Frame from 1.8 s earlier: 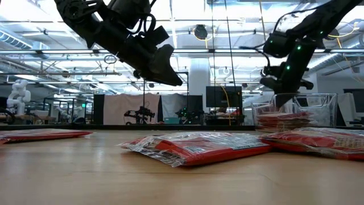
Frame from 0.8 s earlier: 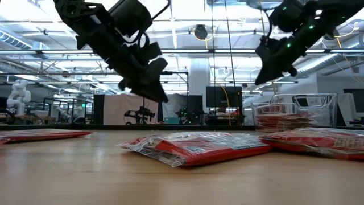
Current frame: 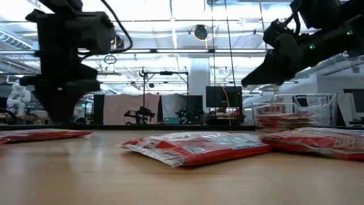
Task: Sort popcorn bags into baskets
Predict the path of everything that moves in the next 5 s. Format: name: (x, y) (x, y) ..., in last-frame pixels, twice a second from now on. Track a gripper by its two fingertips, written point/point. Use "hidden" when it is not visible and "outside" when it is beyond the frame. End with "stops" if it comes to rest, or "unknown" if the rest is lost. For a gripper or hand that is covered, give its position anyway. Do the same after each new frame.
red popcorn bag: (43, 135) (43, 135) (43, 134) (66, 131) (99, 119) (121, 107) (125, 103) (125, 105) (130, 104) (137, 96) (143, 89)
robot's left gripper: (54, 121)/(64, 124) (44, 111)/(62, 114) (54, 137)/(65, 135) (94, 125)/(95, 125) (129, 93)/(129, 93) (137, 78)/(137, 78) (140, 68)/(140, 68) (139, 71)/(139, 70) (122, 98)/(124, 95) (123, 96)/(127, 91) (129, 84)/(129, 84)
robot's right gripper: (243, 83)/(243, 83) (242, 88)/(242, 88) (236, 74)/(236, 74) (234, 70)/(234, 70) (212, 71)/(213, 73) (158, 93)/(167, 100) (141, 95)/(150, 102) (149, 95)/(149, 96) (154, 91)/(154, 91) (160, 75)/(160, 75) (160, 77)/(161, 77)

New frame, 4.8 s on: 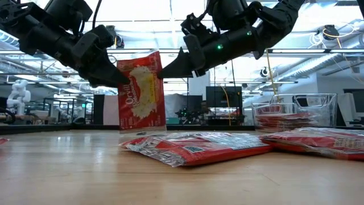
red popcorn bag: (141, 92) (145, 85) (149, 78) (167, 74) (213, 62) (240, 74) (266, 86) (273, 93) (274, 98) (274, 103) (282, 112)
robot's left gripper: (129, 87)/(129, 82) (133, 75)/(133, 74) (137, 68)/(137, 67) (137, 60)/(140, 53) (132, 73)/(137, 68) (134, 71)/(137, 67) (134, 71)/(137, 68) (134, 72)/(137, 67) (134, 72)/(138, 68) (134, 71)/(138, 66) (135, 68)/(139, 63)
robot's right gripper: (160, 76)/(160, 76) (164, 86)/(166, 88) (159, 77)/(162, 78) (180, 77)/(180, 77) (230, 57)/(230, 57) (265, 68)/(265, 68) (278, 80)/(278, 80) (277, 89)/(279, 89) (278, 91)/(280, 91) (279, 90)/(284, 89) (268, 86)/(274, 85)

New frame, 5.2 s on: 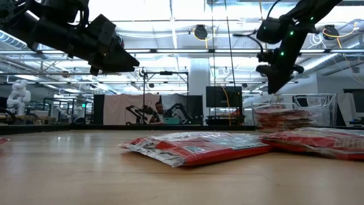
red popcorn bag: (196, 148) (196, 148) (196, 148) (196, 148) (196, 148) (196, 148) (196, 148) (196, 148) (196, 148) (215, 148) (233, 116)
red popcorn bag: (320, 143) (320, 143) (320, 143) (320, 143) (320, 143) (320, 143) (320, 143) (320, 143) (320, 143) (320, 142) (322, 132)
robot's left gripper: (135, 69)/(140, 64) (136, 69)/(140, 63) (137, 66)/(139, 59) (135, 62)/(137, 54) (134, 61)/(135, 51) (119, 69)/(118, 56) (138, 75)/(130, 64) (130, 128)/(107, 145) (138, 143)/(120, 151) (153, 157)/(152, 158) (171, 102)/(171, 102)
robot's right gripper: (271, 93)/(274, 93) (281, 105)/(281, 105) (294, 106)/(295, 106) (273, 81)/(273, 81) (248, 82)/(248, 82) (239, 92)/(239, 92) (230, 92)/(229, 93) (241, 92)/(238, 94) (244, 100)/(241, 102) (258, 97)/(253, 98) (268, 98)/(253, 90)

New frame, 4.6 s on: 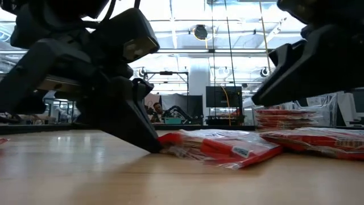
red popcorn bag: (219, 147) (237, 108) (233, 91) (232, 80) (232, 74) (254, 54) (262, 52) (274, 73) (281, 87) (282, 94) (284, 98)
red popcorn bag: (320, 142) (323, 129) (323, 139) (324, 142) stops
robot's left gripper: (156, 154)/(156, 154) (176, 84)/(176, 84) (191, 49)/(191, 49) (191, 48)/(191, 48) (179, 69)/(185, 61) (181, 75)/(191, 68) (196, 60)/(203, 53) (198, 58)/(203, 50) stops
robot's right gripper: (265, 100)/(258, 99) (266, 97)/(249, 85) (245, 86)/(241, 72) (232, 84)/(232, 82) (235, 69)/(235, 68) (254, 49)/(254, 49) (261, 49)/(261, 49) (270, 70)/(270, 70) (277, 84)/(277, 84) (278, 87)/(279, 87) (279, 91)/(283, 91)

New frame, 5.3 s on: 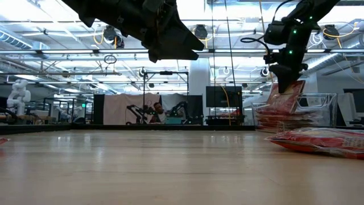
red popcorn bag: (285, 99) (283, 107) (283, 110) stops
red popcorn bag: (2, 141) (2, 141) (2, 141) (2, 141) (2, 141) (2, 141) (2, 141) (2, 141) (2, 141) (14, 148) (47, 146)
robot's left gripper: (197, 57)/(202, 49) (197, 57)/(202, 49) (197, 57)/(202, 49) (197, 57)/(202, 49) (197, 57)/(202, 48) (187, 73)/(191, 65) (88, 116)/(84, 114) outside outside outside (60, 123)/(54, 127)
robot's right gripper: (281, 91)/(285, 90) (280, 90)/(285, 86) (286, 95)/(289, 95) (284, 107)/(285, 107) (283, 109)/(283, 109) (267, 89)/(267, 89) (257, 65)/(257, 65) (250, 81)/(250, 81) (203, 72)/(203, 72) (160, 94)/(160, 94) (141, 96)/(143, 100)

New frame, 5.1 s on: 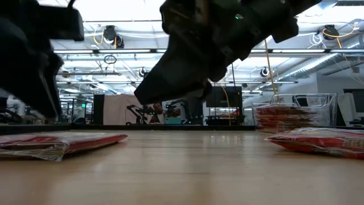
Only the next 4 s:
red popcorn bag: (54, 145) (54, 145) (61, 141) (66, 140) (66, 140) (66, 140) stops
robot's left gripper: (61, 113)/(55, 116) (87, 124)/(84, 128) (95, 138)/(95, 141) (104, 137)/(105, 140) (109, 136)/(111, 138) (109, 136)/(112, 137) (112, 136)/(116, 135) (100, 121)/(103, 117) (56, 130)/(51, 129)
robot's right gripper: (141, 94)/(144, 99) (149, 97)/(148, 90) (138, 98)/(134, 87) (129, 136)/(123, 121) (136, 142)/(125, 127) (129, 141)/(117, 125) (120, 145)/(115, 139) (120, 143)/(120, 143) (130, 141)/(130, 141)

